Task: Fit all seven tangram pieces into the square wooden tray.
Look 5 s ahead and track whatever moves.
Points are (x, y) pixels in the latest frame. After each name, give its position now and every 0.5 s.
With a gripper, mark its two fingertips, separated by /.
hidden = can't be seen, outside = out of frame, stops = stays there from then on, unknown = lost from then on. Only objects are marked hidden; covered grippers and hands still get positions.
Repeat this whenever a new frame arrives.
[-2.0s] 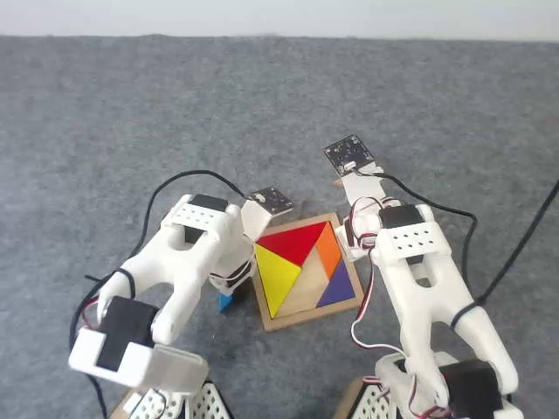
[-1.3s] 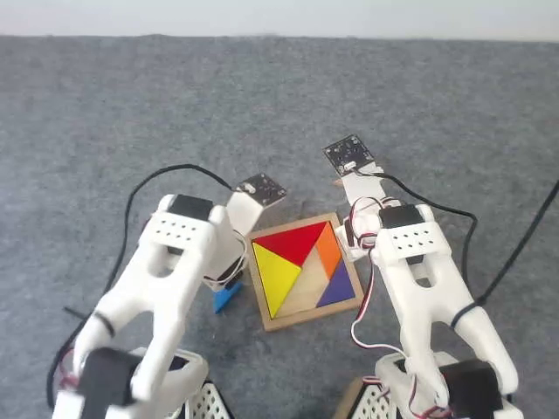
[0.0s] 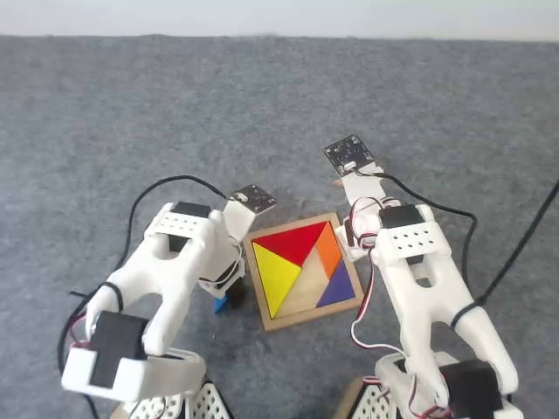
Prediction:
left gripper: (215, 291)/(235, 306) (215, 287)/(232, 299) (215, 287)/(232, 299) (212, 286)/(231, 297) (204, 267)/(222, 280) (201, 280)/(224, 293) (205, 285)/(232, 299) (205, 286)/(233, 299) (211, 285)/(230, 294) stops

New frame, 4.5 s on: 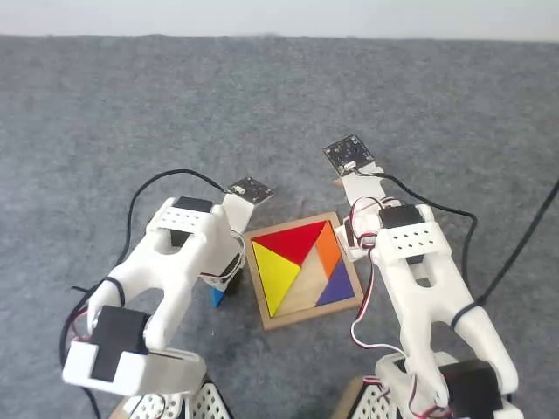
small blue triangle: (219, 291) (220, 291) (221, 290) (220, 290) (217, 290) hidden hidden hidden hidden (311, 264) (311, 269)
left gripper: (212, 284)/(230, 293) (213, 283)/(231, 293) (215, 282)/(232, 292) (216, 281)/(232, 292) (215, 282)/(230, 293) (217, 258)/(230, 269) (261, 233)/(277, 239) (300, 247)/(317, 249) (300, 256)/(317, 258) (299, 258)/(321, 261) (285, 247)/(309, 249)
right gripper: (367, 246)/(377, 241) (367, 246)/(377, 241) (368, 246)/(378, 241) (370, 247)/(380, 242) (370, 247)/(381, 242) (376, 245)/(387, 241) (404, 237)/(414, 236) stops

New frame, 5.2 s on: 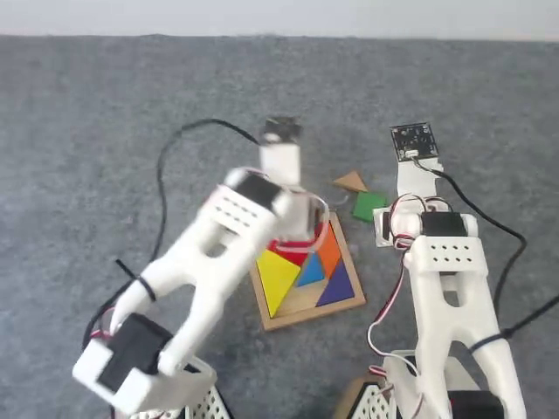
left gripper: (275, 238)/(300, 239) (214, 252)/(237, 254) (152, 266)/(175, 269) (150, 282)/(171, 286) stops
right gripper: (404, 237)/(414, 236) (377, 253)/(386, 248) (351, 268)/(358, 261) (324, 293)/(328, 285) (316, 289)/(318, 281) (315, 287)/(316, 278) (317, 286)/(318, 277) (310, 292)/(310, 283) (314, 300)/(314, 291) (315, 295)/(315, 286) (318, 289)/(318, 281)

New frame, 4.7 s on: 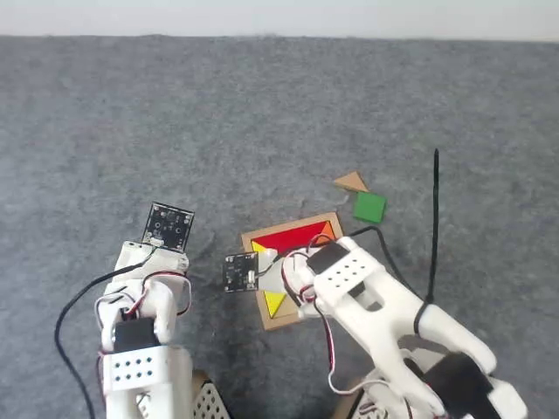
right gripper: (314, 290)/(314, 281) (320, 289)/(320, 280) (317, 285)/(317, 277) (318, 280)/(319, 271) (317, 279)/(318, 270) (308, 292)/(309, 283) (312, 281)/(314, 272) (322, 266)/(326, 258) (339, 250)/(344, 243) (328, 265)/(332, 257) (322, 266)/(327, 258)

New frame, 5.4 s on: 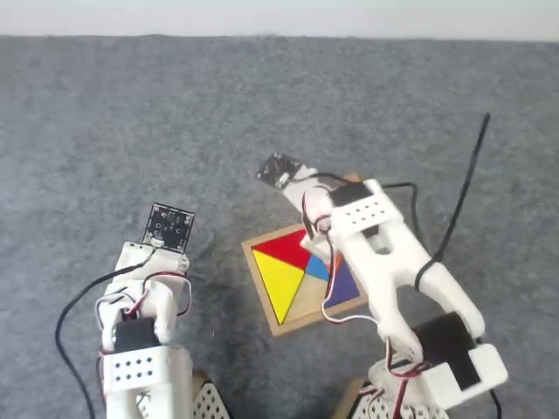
green square: hidden hidden (369, 207) (369, 207) (369, 207) (374, 208) (383, 208) (364, 235) (327, 278) hidden hidden
right gripper: (328, 249)/(333, 242) (346, 229)/(358, 222) (365, 209)/(382, 203) (363, 202)/(393, 202) (353, 205)/(394, 209) (355, 210)/(397, 212) (364, 212)/(402, 210) (351, 241)/(376, 229) (317, 295)/(326, 270) (310, 302)/(317, 276) (309, 300)/(317, 273)

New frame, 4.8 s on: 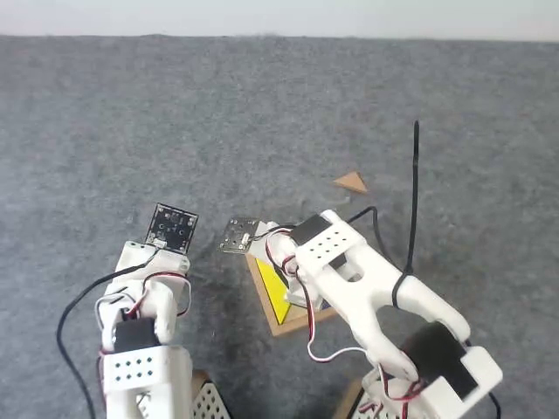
right gripper: (310, 303)/(317, 277) (307, 297)/(317, 266) (313, 283)/(326, 255) (322, 257)/(338, 232) (340, 196)/(361, 177) (345, 189)/(363, 168) (352, 193)/(359, 168) (355, 193)/(360, 171) (355, 193)/(359, 173) (352, 192)/(356, 173) (347, 192)/(351, 173)

